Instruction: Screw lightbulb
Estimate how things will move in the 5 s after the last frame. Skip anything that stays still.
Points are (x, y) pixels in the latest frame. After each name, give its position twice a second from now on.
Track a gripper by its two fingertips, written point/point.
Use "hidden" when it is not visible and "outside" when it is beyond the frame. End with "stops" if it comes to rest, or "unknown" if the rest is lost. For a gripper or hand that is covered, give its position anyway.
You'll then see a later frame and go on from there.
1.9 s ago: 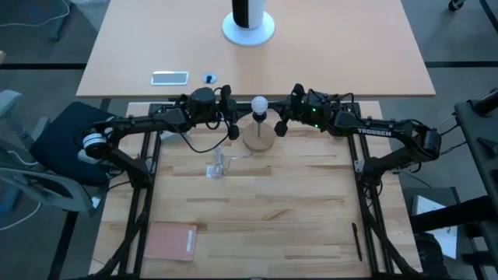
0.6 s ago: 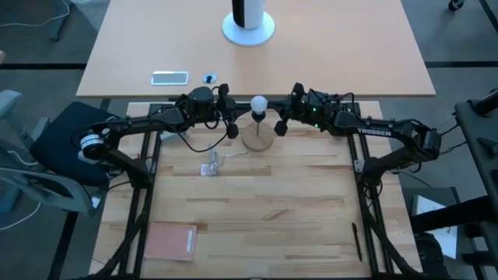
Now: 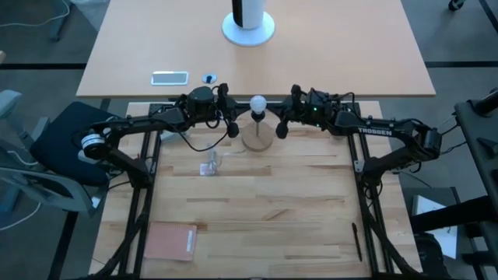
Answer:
robot's left gripper: (251, 108)/(251, 108) (248, 110)/(248, 110) (251, 107)/(251, 107) (251, 107)/(251, 107) (249, 110)/(249, 110) (249, 108)/(249, 108) (251, 107)/(251, 107) (250, 107)/(250, 107) (250, 124)/(250, 124) (244, 146)/(244, 146) (236, 151)/(236, 151)
robot's right gripper: (265, 108)/(265, 108) (269, 105)/(269, 105) (267, 105)/(267, 105) (266, 107)/(266, 107) (270, 108)/(270, 108) (271, 104)/(271, 104) (267, 104)/(267, 104) (268, 107)/(268, 107) (267, 122)/(267, 122) (267, 146)/(267, 146) (270, 161)/(270, 161)

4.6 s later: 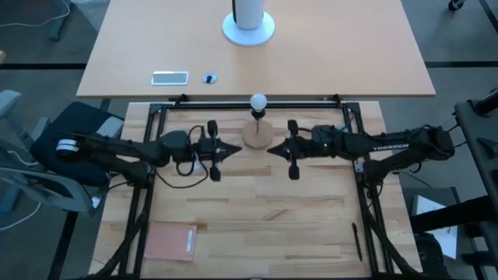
robot's left gripper: (242, 148)/(242, 148) (236, 151)/(236, 151) (231, 148)/(231, 148) (228, 137)/(228, 137) (239, 101)/(239, 101) (251, 89)/(251, 89) (253, 92)/(253, 92) (254, 95)/(254, 95) (255, 99)/(255, 99) (250, 103)/(250, 103) (252, 98)/(252, 98)
robot's right gripper: (268, 151)/(268, 151) (273, 159)/(273, 159) (285, 158)/(285, 158) (290, 149)/(290, 149) (281, 121)/(281, 121) (267, 110)/(267, 110) (264, 110)/(264, 110) (264, 105)/(264, 105) (264, 104)/(264, 104) (267, 100)/(267, 100) (269, 103)/(269, 103)

